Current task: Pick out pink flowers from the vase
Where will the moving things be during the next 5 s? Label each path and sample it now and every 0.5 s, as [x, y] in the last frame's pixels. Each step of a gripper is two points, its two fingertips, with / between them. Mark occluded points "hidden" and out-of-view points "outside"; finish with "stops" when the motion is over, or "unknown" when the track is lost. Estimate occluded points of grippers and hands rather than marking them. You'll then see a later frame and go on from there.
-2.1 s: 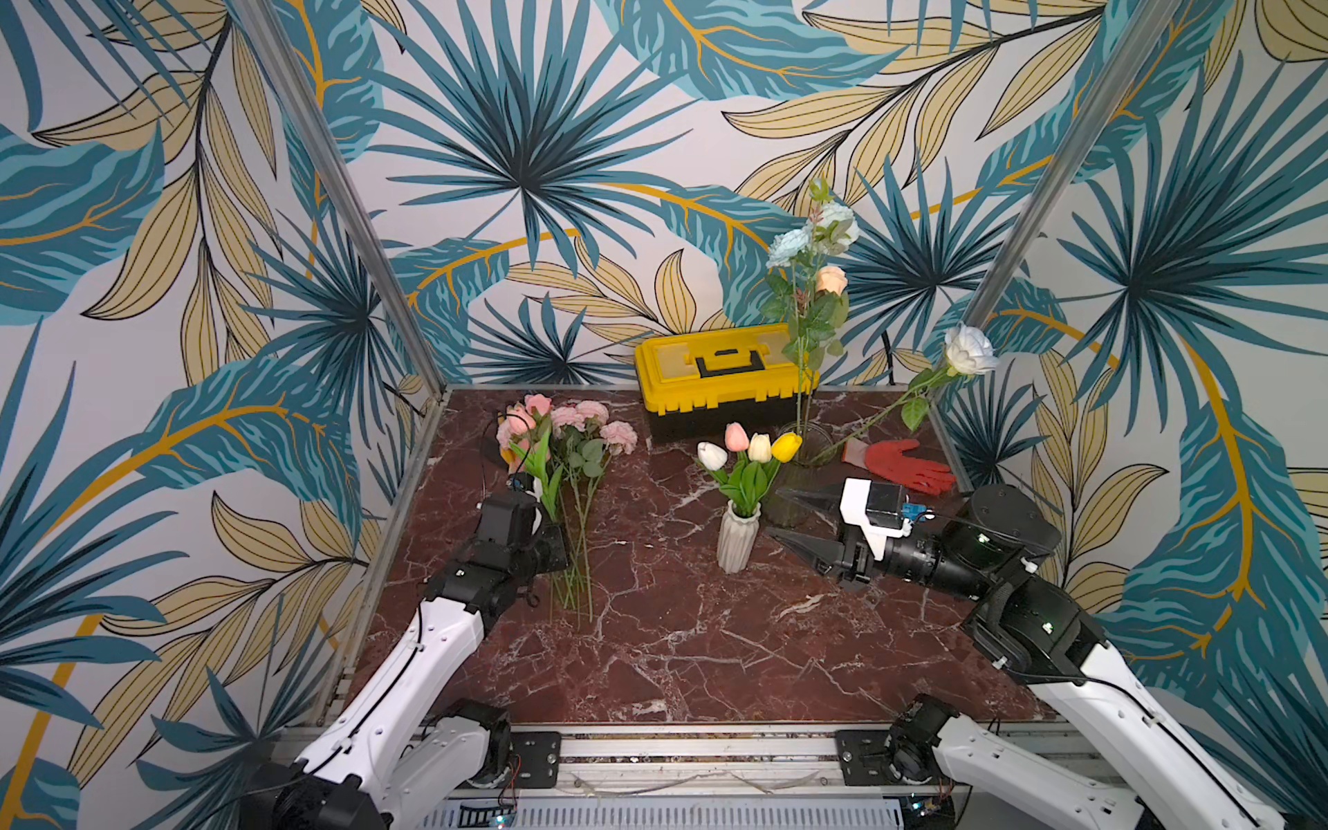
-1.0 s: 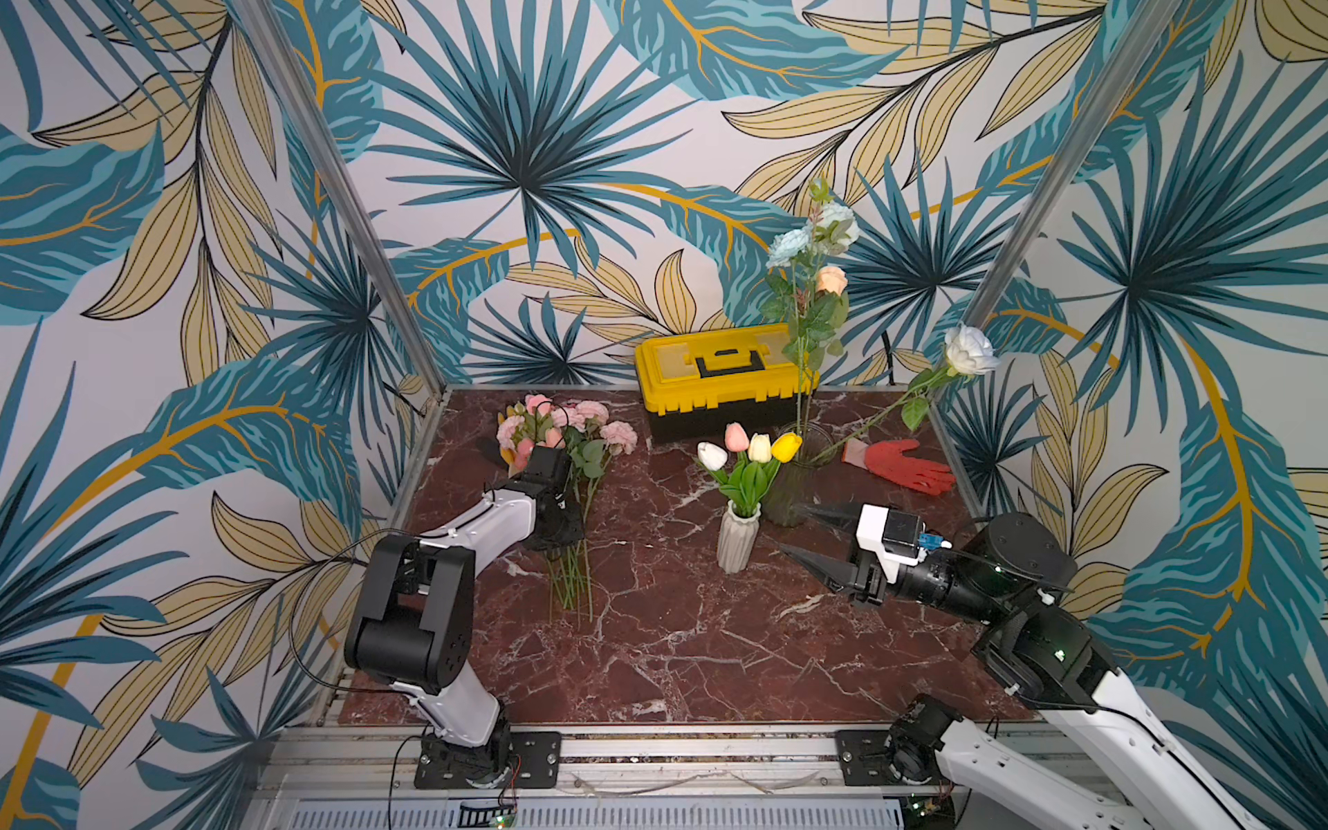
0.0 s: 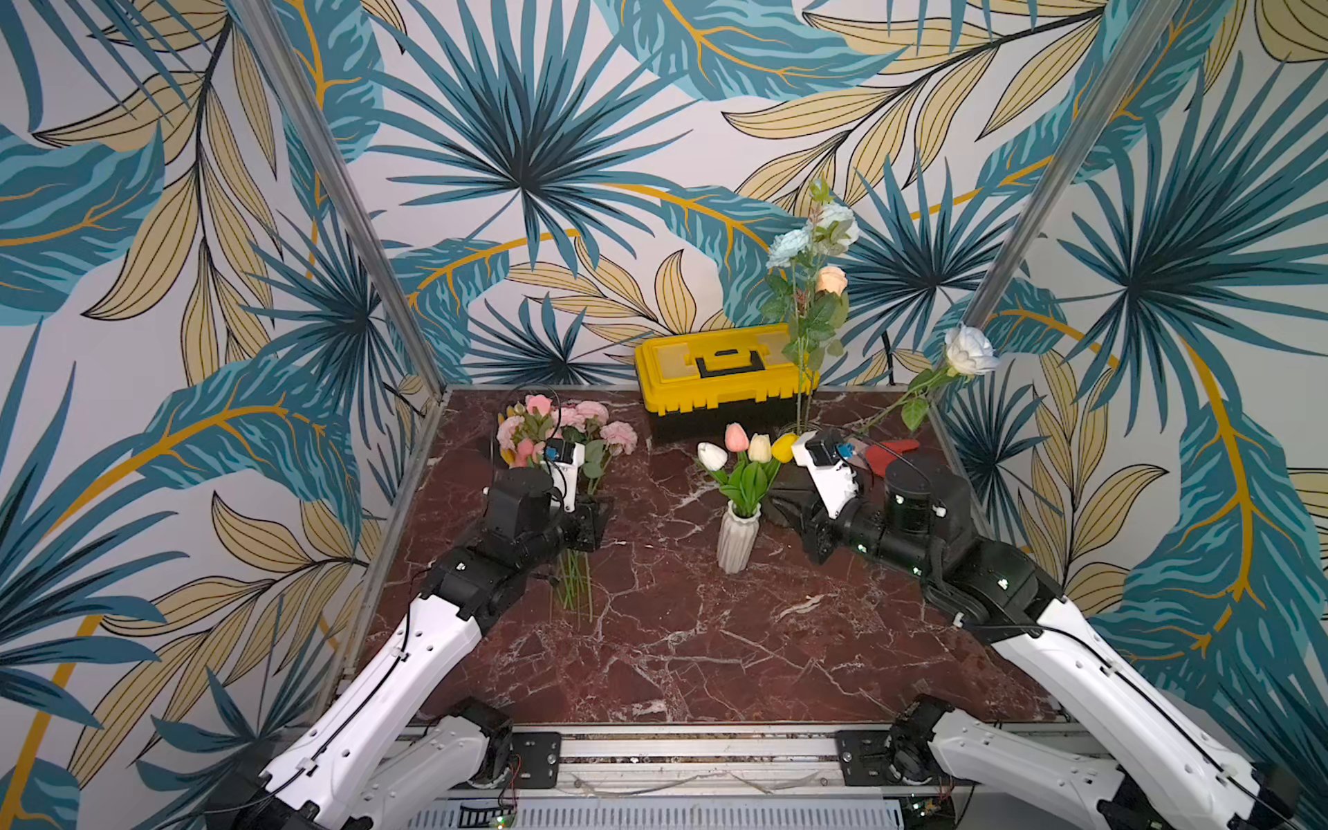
pink tulip: [739, 488] [739, 488] [739, 488] [739, 488] [739, 487] [740, 485] [746, 472] [763, 446] [793, 424] [764, 435] [741, 442]
left gripper: [583, 494]/[610, 510] [575, 490]/[606, 502] [571, 490]/[602, 498] [571, 490]/[602, 498] [571, 490]/[602, 498] [571, 490]/[602, 498] [571, 490]/[602, 498] [581, 495]/[613, 509] [605, 507]/[632, 523] [651, 529]/[671, 538] [674, 520]/[691, 528]
right gripper: [764, 500]/[776, 483] [743, 475]/[755, 459] [741, 472]/[755, 455] [738, 474]/[752, 459] [737, 475]/[747, 465] [740, 472]/[745, 466] [746, 459]/[750, 455] [763, 428]/[767, 424] [796, 405]/[800, 399] [768, 416]/[772, 410] [745, 425]/[749, 419]

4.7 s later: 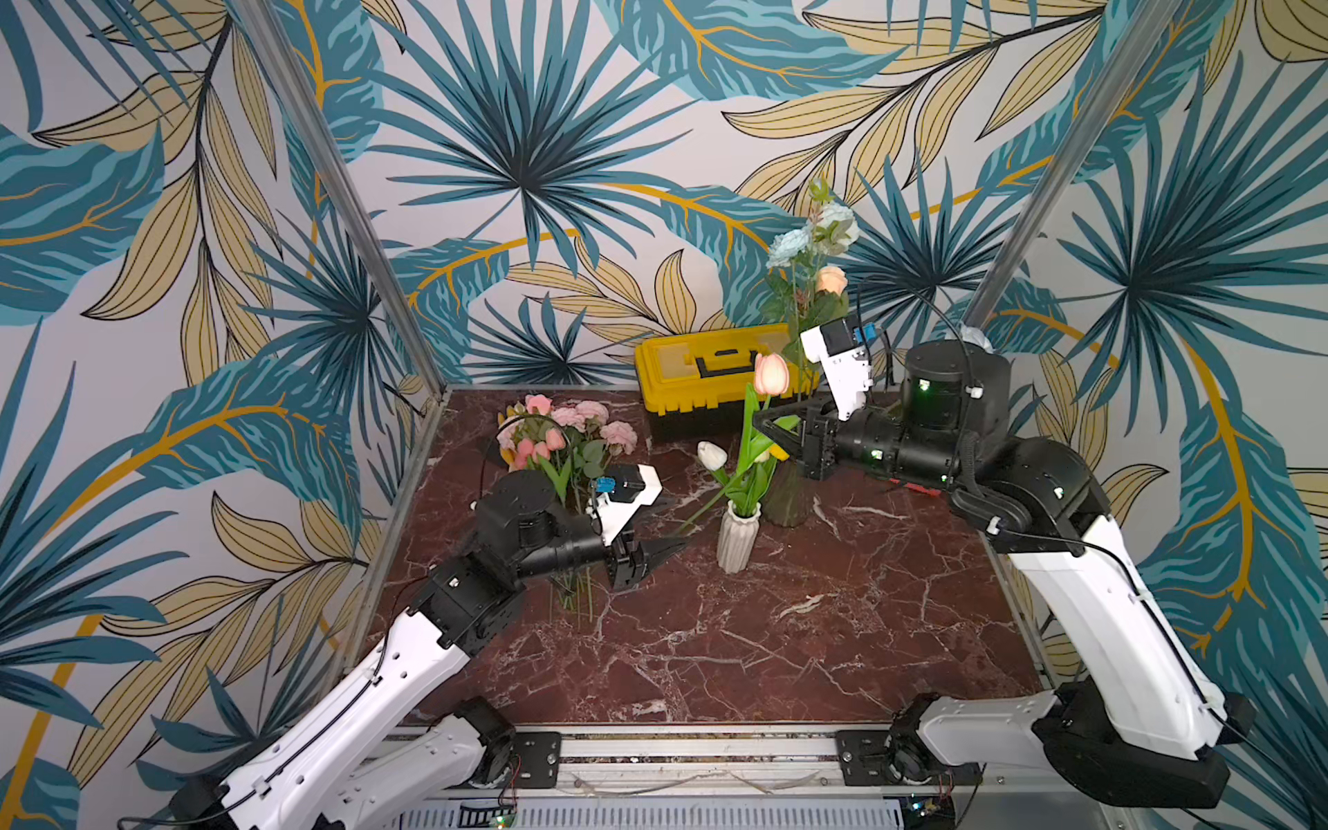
pink tulip: [747, 442] [736, 442] [724, 439] [662, 440] [559, 463] [551, 495] stops
left gripper: [670, 535]/[689, 542] [676, 509]/[692, 519] [679, 492]/[691, 502] [639, 500]/[646, 504] [567, 510]/[576, 511] [558, 527]/[566, 527] [555, 530]/[566, 530] [548, 519]/[568, 519] [531, 488]/[564, 490] [502, 515]/[531, 515] [503, 517]/[536, 517]
right gripper: [751, 423]/[755, 417] [740, 426]/[745, 419] [733, 434]/[737, 423] [745, 451]/[751, 428] [766, 460]/[778, 437] [761, 470]/[778, 451] [759, 473]/[778, 454] [777, 471]/[797, 454] [842, 463]/[867, 452] [859, 487]/[884, 482] [852, 533]/[881, 529]

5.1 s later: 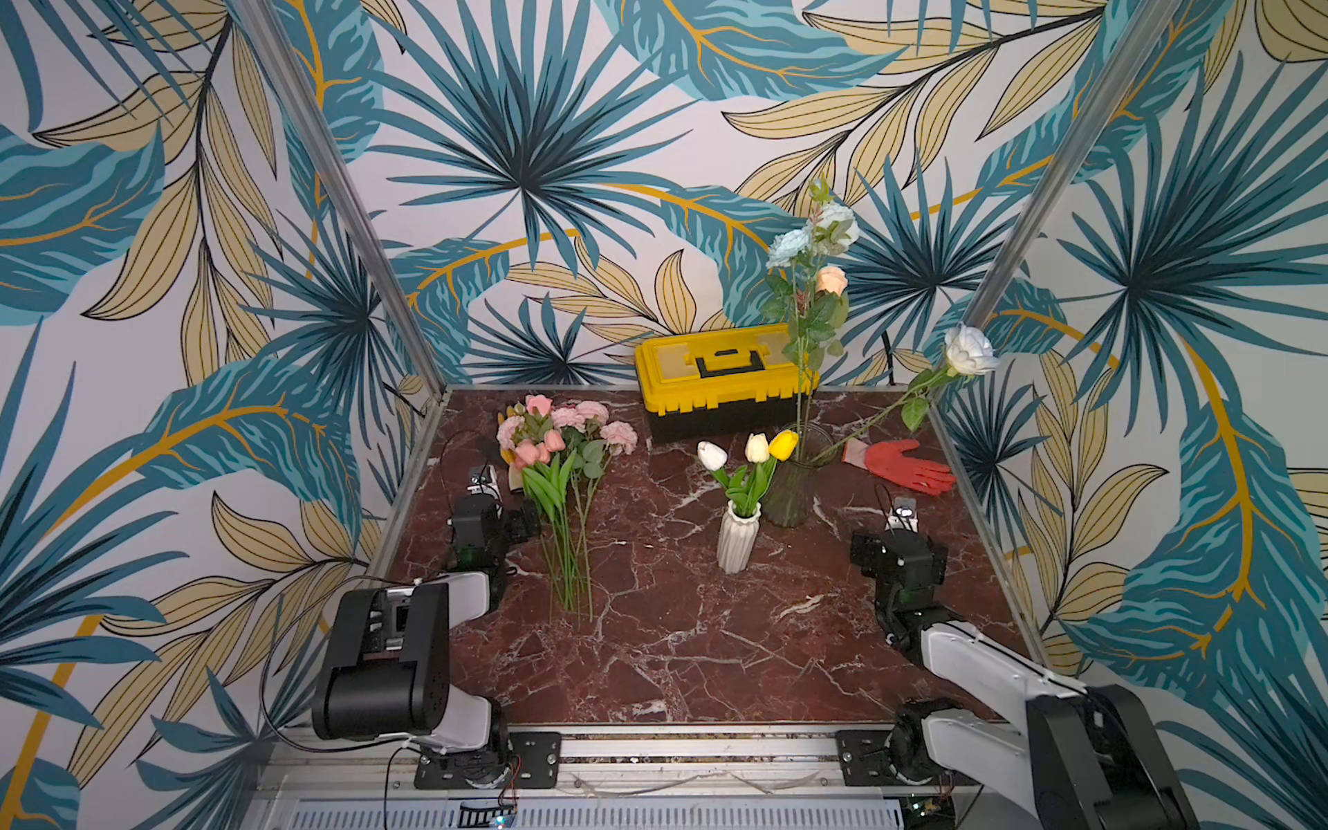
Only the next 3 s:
right gripper: [851, 539]/[880, 535] [842, 508]/[874, 506] [849, 510]/[880, 508] [838, 500]/[869, 498] stops

